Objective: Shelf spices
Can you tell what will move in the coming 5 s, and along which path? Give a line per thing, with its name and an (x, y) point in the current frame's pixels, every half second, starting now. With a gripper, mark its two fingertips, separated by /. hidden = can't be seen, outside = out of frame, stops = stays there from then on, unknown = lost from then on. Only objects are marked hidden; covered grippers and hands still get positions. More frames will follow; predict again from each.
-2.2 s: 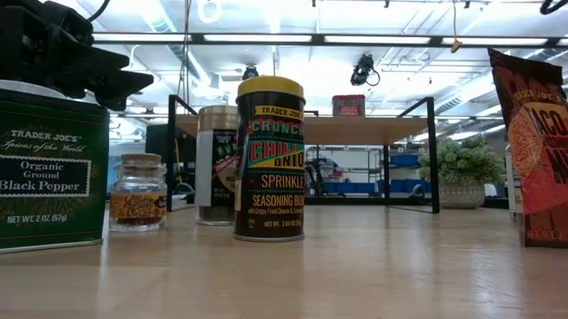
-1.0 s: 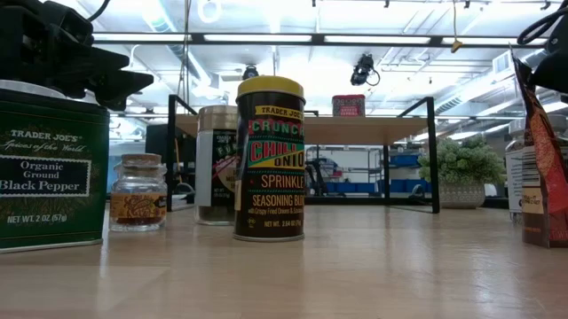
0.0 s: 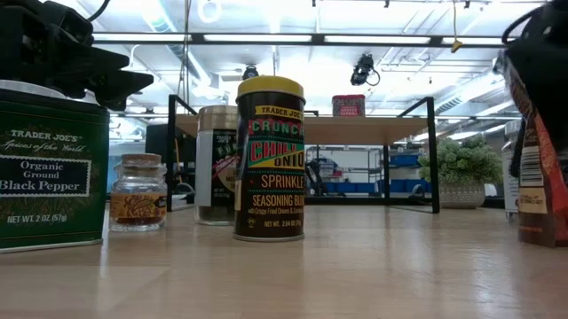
brown taco seasoning pouch: (539, 154) (520, 153) (505, 152) (505, 152) (505, 152) (503, 151) stops
white bagel sesame seasoning jar: (527, 171) (536, 171) (542, 171) (540, 171) hidden hidden (440, 99) (397, 73) (364, 55) (374, 76) (383, 93)
robot's right gripper: (517, 178)/outside (514, 186)/outside (505, 184)/(552, 183) (510, 184)/(547, 183) (503, 179)/(537, 179) (486, 161)/(517, 162) (447, 112)/(471, 118) (390, 68)/(408, 81) (354, 57)/(370, 69) (370, 77)/(388, 84) (375, 106)/(393, 107)

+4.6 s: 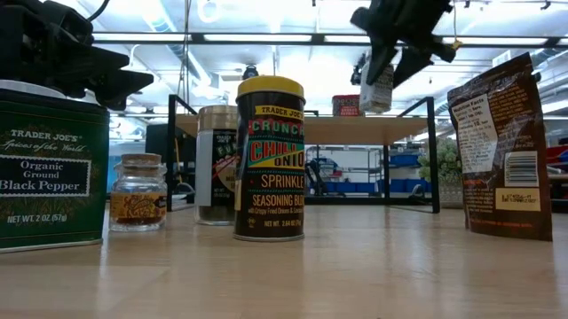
white bagel sesame seasoning jar: (377, 82) (384, 96) (383, 96) (382, 97) (379, 97) (376, 96) (382, 97) stops
robot's left gripper: (152, 78)/(127, 61) (152, 78)/(127, 60) (152, 77)/(127, 60) (152, 77)/(127, 60) (152, 77)/(127, 60) (152, 77)/(127, 60) (152, 74)/(127, 57) (152, 74)/(127, 56) (152, 74)/(127, 56) (152, 74)/(127, 56) (151, 46)/(126, 19)
robot's right gripper: (369, 86)/(387, 91) (376, 107)/(395, 108) (374, 107)/(395, 110) (371, 106)/(393, 109) (367, 105)/(389, 108) (361, 87)/(383, 90) (369, 84)/(390, 86) (365, 72)/(386, 74) (374, 56)/(394, 59) (396, 23)/(410, 39) outside

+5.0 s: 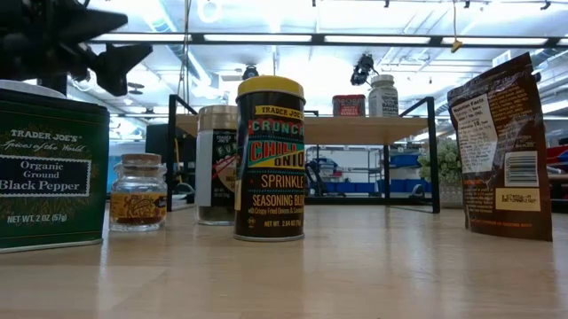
robot's left gripper: (151, 46)/(126, 19) (156, 54)/(146, 24) (156, 58)/(150, 30) (169, 30)/outside (184, 6)/outside outside outside outside outside outside outside
robot's right gripper: outside outside/(458, 25) (518, 96)/(521, 121) (507, 89)/(511, 117) (507, 87)/(509, 115) (488, 84)/(489, 110) (479, 65)/(481, 99) (469, 55)/(473, 91) (468, 54)/(470, 90) (476, 48)/(476, 87) (510, 24)/(500, 71)

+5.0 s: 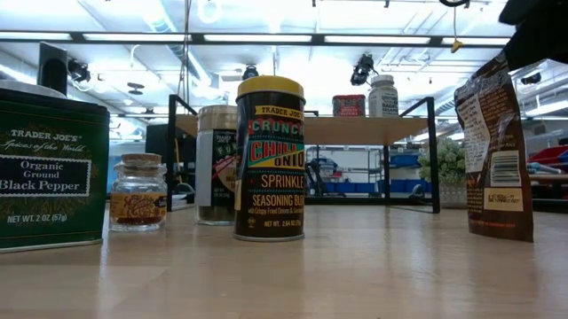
green black pepper tin: (46, 167) (46, 167) (46, 167) (46, 167) (46, 167) (75, 132) (124, 75) (172, 18) (229, 41) (286, 65) (343, 89)
robot's left gripper: outside outside (129, 45)/outside (69, 145)/(34, 95) (68, 153)/(40, 118) (67, 150)/(55, 133) (90, 93)/(78, 69) outside (273, 19)/(274, 7) (303, 52)/(305, 44) (341, 77)/(344, 73)
robot's right gripper: (510, 24)/(500, 71) (551, 6)/(526, 63) outside/(532, 5) outside outside outside outside outside outside outside outside

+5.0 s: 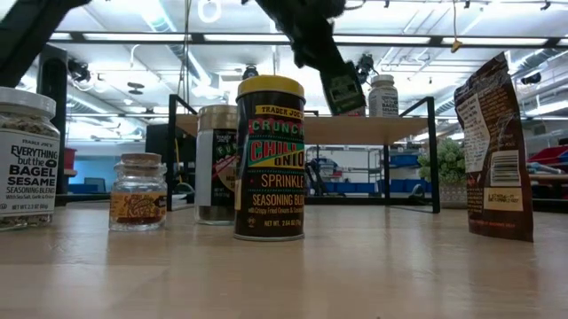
green black pepper tin: (343, 89) (344, 93) (345, 97) stops
robot's left gripper: (341, 77)/(344, 73) (346, 78)/(351, 76) (344, 80)/(350, 77) (337, 76)/(344, 76) (335, 40)/(341, 37) (326, 15)/(332, 7) outside (195, 32)/(188, 12) (184, 53)/(180, 38) (184, 56)/(180, 40) (177, 60)/(163, 33)
robot's right gripper: outside outside outside outside outside outside outside outside/(383, 21) (312, 1)/(316, 23) (255, 59)/(260, 68) (256, 54)/(263, 68)

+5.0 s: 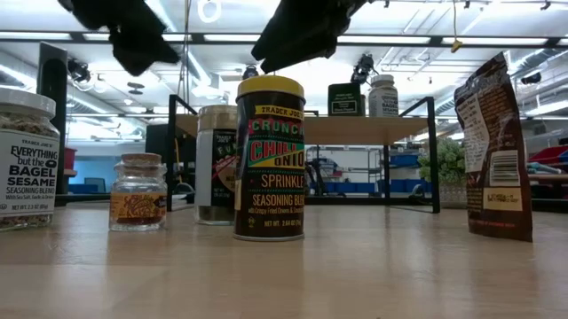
gold-lidded spice jar: (219, 165) (219, 165) (219, 165) (219, 165) (219, 165) (219, 165) (222, 165) (225, 165) (223, 165) (225, 161) (229, 155)
robot's left gripper: (177, 60)/(163, 33) (193, 78)/(179, 56) (198, 88)/(185, 67) (200, 92)/(190, 71) (194, 118)/(181, 105) (197, 137)/(184, 131) (208, 132)/(200, 125) (215, 124)/(210, 115) (216, 123)/(208, 117) (222, 111)/(214, 104) (216, 115)/(207, 111)
robot's right gripper: (256, 54)/(263, 68) (262, 62)/(265, 76) (247, 96)/(251, 106) (245, 93)/(249, 104) (255, 103)/(258, 112) (268, 114)/(270, 122) (262, 118)/(264, 127) (255, 113)/(258, 123) (253, 112)/(255, 120) (255, 113)/(256, 121) (244, 97)/(246, 105)

